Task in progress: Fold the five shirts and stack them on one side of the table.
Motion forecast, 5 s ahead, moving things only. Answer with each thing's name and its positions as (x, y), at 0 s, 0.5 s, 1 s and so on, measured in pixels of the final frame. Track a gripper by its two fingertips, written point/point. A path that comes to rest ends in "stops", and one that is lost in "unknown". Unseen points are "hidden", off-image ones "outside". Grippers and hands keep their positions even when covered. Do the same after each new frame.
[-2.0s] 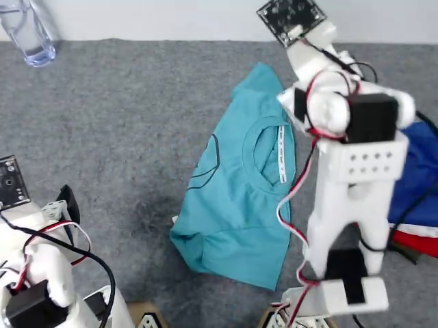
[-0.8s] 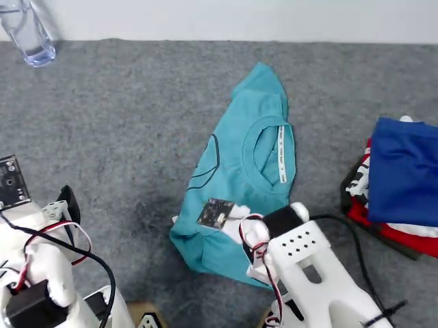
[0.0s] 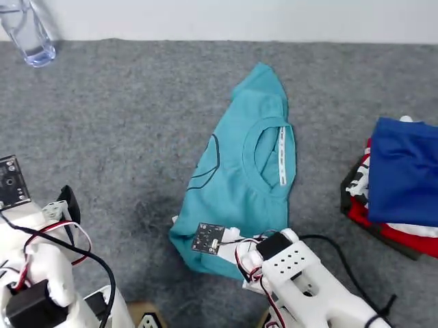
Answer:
teal T-shirt: (241, 188) (246, 183) (254, 167) (262, 150) (243, 149) (232, 160) (231, 163) stops
left gripper: (64, 188)/(67, 185) (64, 188)/(67, 185) (107, 196)/(110, 194) (149, 203)/(154, 202) (165, 205)/(170, 204) (180, 215)/(185, 215) (182, 217)/(193, 223) (180, 216)/(197, 228) (180, 216)/(197, 229) (181, 216)/(195, 228) (185, 218)/(194, 226)
right gripper: (264, 256)/(267, 250) (261, 236)/(266, 230) (271, 150)/(275, 142) (280, 64)/(284, 53) (255, 46)/(256, 36) (255, 78)/(258, 72) (259, 91)/(264, 85) (259, 92)/(264, 87) (259, 92)/(264, 87) (259, 92)/(264, 87) (263, 92)/(268, 86)

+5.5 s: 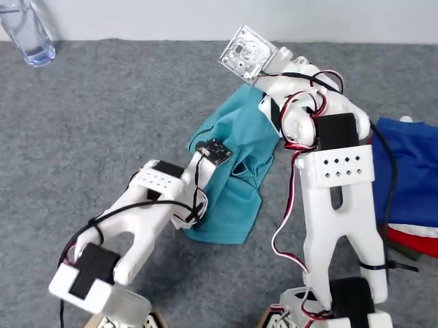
teal T-shirt: (233, 163) (239, 157) (235, 149) (211, 154) (192, 178) (186, 186) (185, 187) (185, 187) (185, 187) (192, 186) (199, 185)
left gripper: (189, 220)/(193, 223) (189, 211)/(193, 214) (156, 182)/(161, 185) (102, 154)/(107, 157) (77, 154)/(83, 157) (73, 180)/(79, 182) (65, 197)/(70, 198) (63, 198)/(68, 200) (63, 198)/(68, 200) (71, 198)/(77, 199) (80, 197)/(85, 199)
right gripper: (267, 92)/(272, 86) (291, 88)/(295, 83) (328, 86)/(333, 80) (354, 97)/(363, 85) (370, 116)/(388, 98) (291, 161)/(309, 145) (216, 215)/(229, 195) (185, 236)/(197, 217) (182, 236)/(188, 228) (204, 229)/(210, 219) (226, 222)/(233, 211)

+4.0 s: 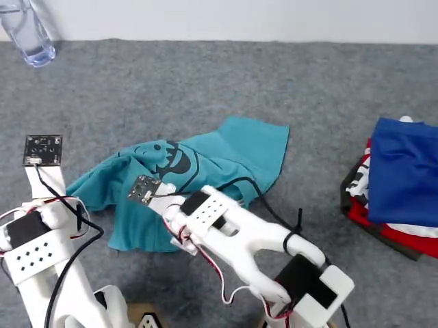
teal T-shirt: (185, 187) (192, 186) (199, 185) (206, 184) (209, 184) (209, 184) (206, 178) (202, 169) (205, 123) (226, 130) (229, 205)
left gripper: (63, 198)/(68, 200) (71, 198)/(77, 199) (80, 197)/(85, 199) (86, 197)/(92, 198) (86, 197)/(92, 198) (86, 197)/(92, 198) (92, 182)/(97, 183) (99, 163)/(104, 165) (68, 77)/(76, 78) (14, 63)/(25, 67) (3, 168)/(13, 173)
right gripper: (182, 236)/(188, 228) (204, 229)/(210, 219) (226, 222)/(233, 211) (234, 225)/(244, 211) (199, 263)/(210, 244) (193, 260)/(199, 249) (218, 228)/(223, 222) (250, 193)/(255, 187) (352, 92)/(357, 82) (433, 49)/(437, 42) (432, 135)/(437, 129)

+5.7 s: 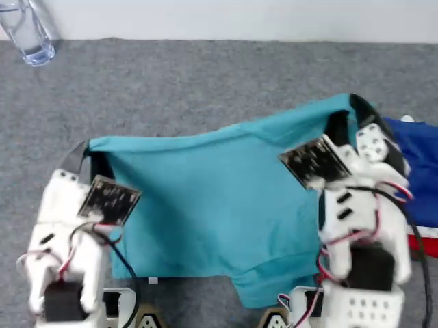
teal T-shirt: (229, 204) (227, 187) (226, 175) (227, 173) (228, 190) (229, 206) (230, 210) (231, 213) stops
left gripper: (88, 141)/(94, 146) (103, 116)/(109, 120) (116, 101)/(122, 105) (125, 109)/(130, 113) (132, 156)/(137, 159) (139, 202)/(144, 206) (131, 210)/(139, 216) (124, 218)/(135, 227) (116, 220)/(129, 231) (120, 209)/(134, 220) (130, 212)/(143, 222)
right gripper: (344, 106)/(351, 96) (329, 76)/(336, 67) (315, 54)/(321, 45) (305, 62)/(310, 53) (300, 140)/(306, 132) (296, 217)/(301, 212) (301, 231)/(310, 223) (307, 245)/(320, 234) (310, 254)/(326, 240) (301, 244)/(315, 231) (307, 239)/(319, 230)

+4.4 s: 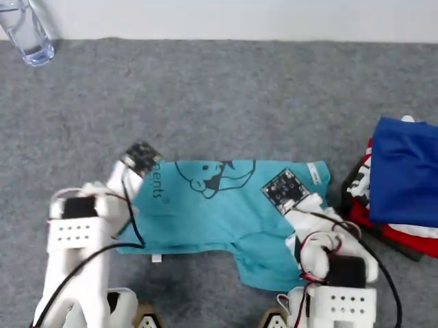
left gripper: (119, 208)/(133, 219) (129, 211)/(141, 221) (155, 218)/(166, 226) (225, 239)/(231, 245) (274, 261)/(278, 267) (288, 267)/(291, 278) (289, 265)/(291, 280) (291, 263)/(294, 279) (293, 261)/(297, 274) (296, 259)/(299, 268) (294, 248)/(298, 255)
right gripper: (300, 245)/(315, 231) (306, 240)/(319, 230) (313, 234)/(322, 229) (314, 231)/(320, 230) (313, 235)/(319, 233) (311, 236)/(316, 234) stops

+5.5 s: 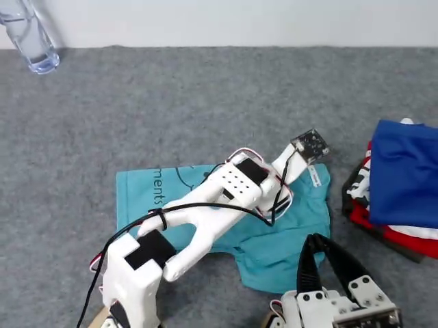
left gripper: (276, 204)/(281, 209) (292, 230)/(296, 236) (301, 245)/(305, 251) (301, 240)/(305, 246) (300, 226)/(304, 233) (285, 202)/(289, 208) (269, 190)/(274, 195) (267, 194)/(272, 200) (265, 199)/(270, 205) (265, 216)/(270, 222) (261, 230)/(266, 236)

